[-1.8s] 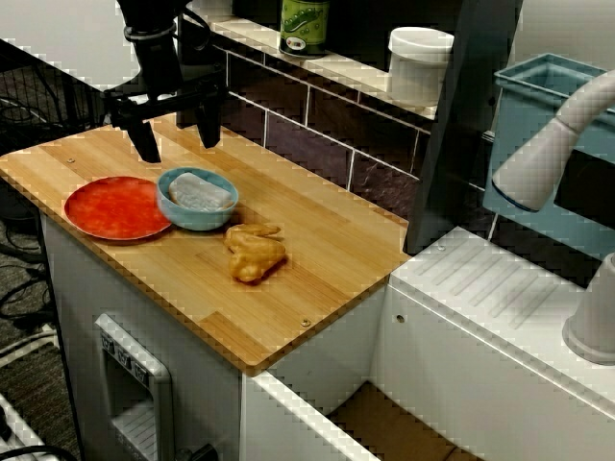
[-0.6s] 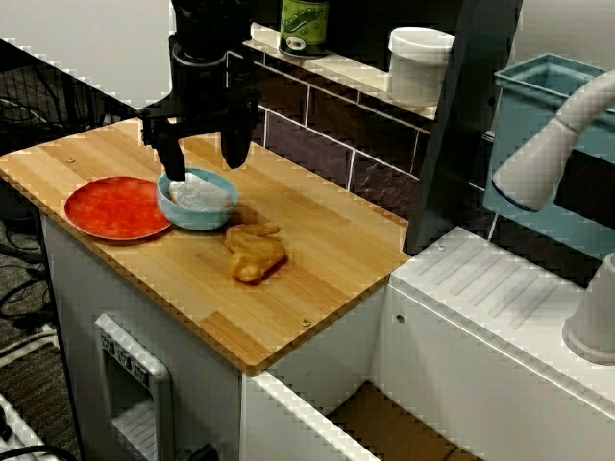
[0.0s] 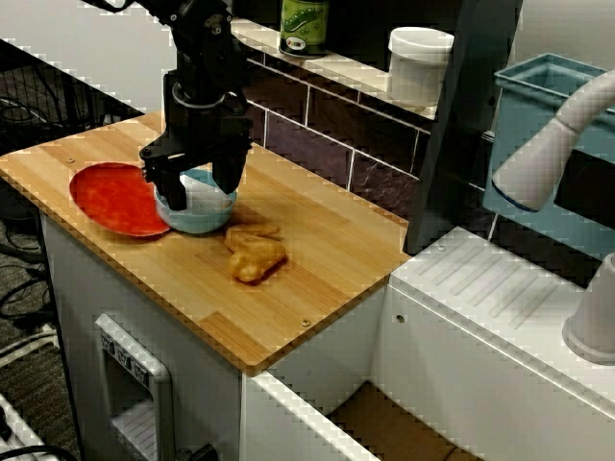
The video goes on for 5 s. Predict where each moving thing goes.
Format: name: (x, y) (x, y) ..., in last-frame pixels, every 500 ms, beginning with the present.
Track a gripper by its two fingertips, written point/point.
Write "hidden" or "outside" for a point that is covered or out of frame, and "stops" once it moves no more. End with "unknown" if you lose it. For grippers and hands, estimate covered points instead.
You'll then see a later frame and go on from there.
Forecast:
white and orange sushi piece: (200, 198) (198, 196) (198, 195) (194, 193) (192, 183) (191, 160) (187, 135) (167, 131) (154, 135) (154, 145) (157, 152)
red plate: (122, 200) (122, 199) (120, 201) (117, 203) (115, 206) stops
black robot gripper: (179, 209)/(228, 193) (178, 209)/(225, 191) (180, 206)/(217, 190) (176, 203)/(212, 188) (174, 191)/(209, 178) (173, 166)/(210, 156) (169, 141)/(207, 134) (149, 136)/(186, 129) (135, 140)/(171, 133) (136, 150)/(173, 146) (140, 156)/(178, 152)

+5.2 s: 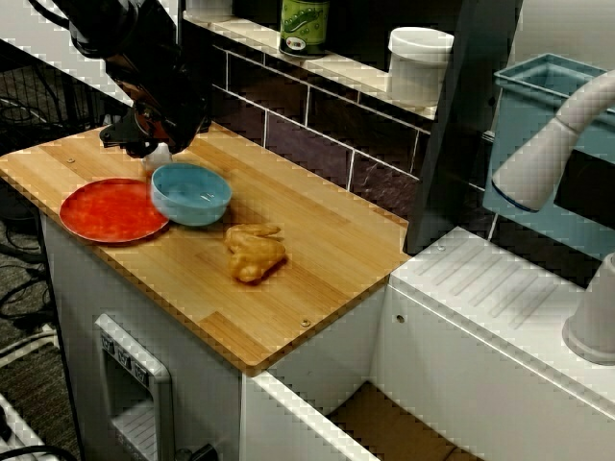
white and orange sushi piece: (159, 156) (156, 157) (151, 157) (144, 154) stops
black robot gripper: (140, 158)/(178, 153) (133, 171)/(181, 163) (124, 177)/(177, 166) (113, 172)/(167, 160) (111, 165)/(164, 153) (111, 166)/(163, 152) (111, 165)/(163, 151) (111, 164)/(163, 150) (115, 175)/(169, 163) (119, 180)/(172, 169) (122, 188)/(175, 178)

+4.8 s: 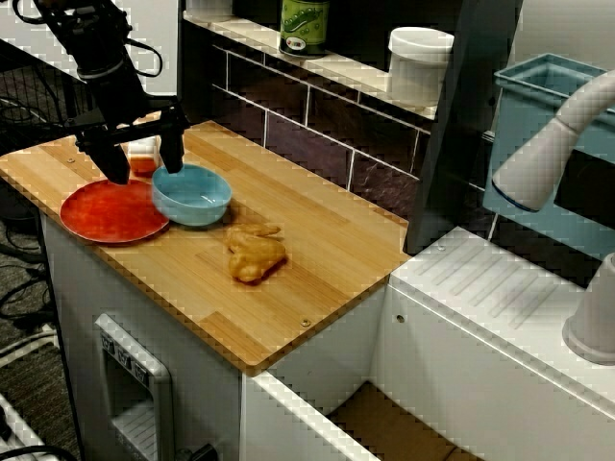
light blue bowl: (191, 194) (191, 194) (194, 188) (202, 173) (209, 159) (226, 166) (249, 189) (245, 191) stops
red plate: (115, 210) (115, 210) (115, 211) (116, 211) (116, 212) (116, 212) (116, 212) (112, 213) (104, 214) stops
black robot gripper: (121, 183)/(174, 173) (124, 195)/(177, 186) (131, 197)/(179, 186) (149, 186)/(182, 174) (167, 175)/(185, 162) (187, 183)/(200, 172) (209, 205)/(223, 197) (189, 212)/(222, 201) (173, 209)/(223, 197) (169, 197)/(219, 184) (162, 182)/(213, 167)

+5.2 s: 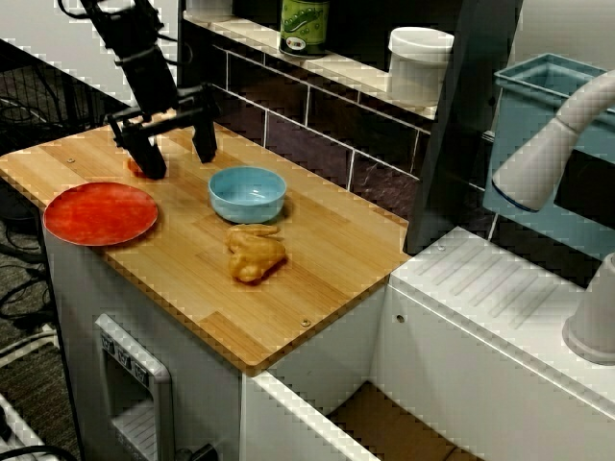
white and orange sushi piece: (143, 154) (143, 154) (143, 154) (143, 154) (143, 154) (143, 154) (143, 154) (140, 146) (139, 135) (135, 131) (120, 153)
black robot gripper: (157, 178)/(208, 161) (128, 162)/(180, 148) (108, 141)/(159, 131) (104, 139)/(155, 129) (111, 155)/(160, 145) (115, 163)/(164, 153) (116, 169)/(165, 159) (120, 161)/(158, 154) (117, 152)/(156, 144) (112, 148)/(152, 140) (99, 168)/(140, 164)

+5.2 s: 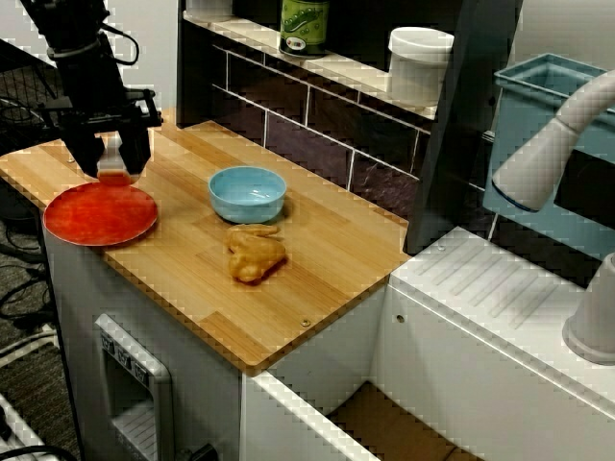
white and orange sushi piece: (114, 161) (114, 176) (118, 194) (122, 200) stops
black robot gripper: (94, 176)/(135, 173) (94, 190)/(135, 189) (93, 202)/(138, 201) (92, 202)/(143, 201) (93, 201)/(146, 199) (90, 200)/(142, 198) (102, 198)/(152, 196) (131, 197)/(175, 198) (160, 196)/(198, 199) (162, 209)/(186, 210) (164, 222)/(174, 222)

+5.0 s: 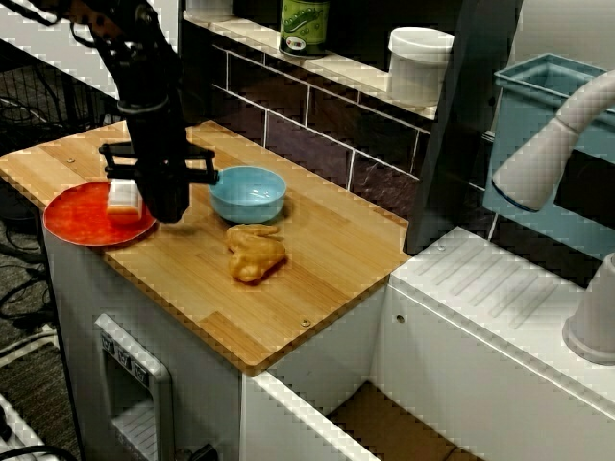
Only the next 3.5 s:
toy chicken wing: (255, 253) (255, 253) (255, 253) (257, 253) (269, 257) (278, 261) (279, 264) (280, 270)
black robot gripper: (164, 222)/(174, 222) (180, 229)/(189, 229) (199, 231)/(209, 231) (200, 241)/(210, 241) (231, 247)/(241, 247) (256, 252)/(265, 252) (246, 255)/(255, 255) (224, 259)/(234, 259)

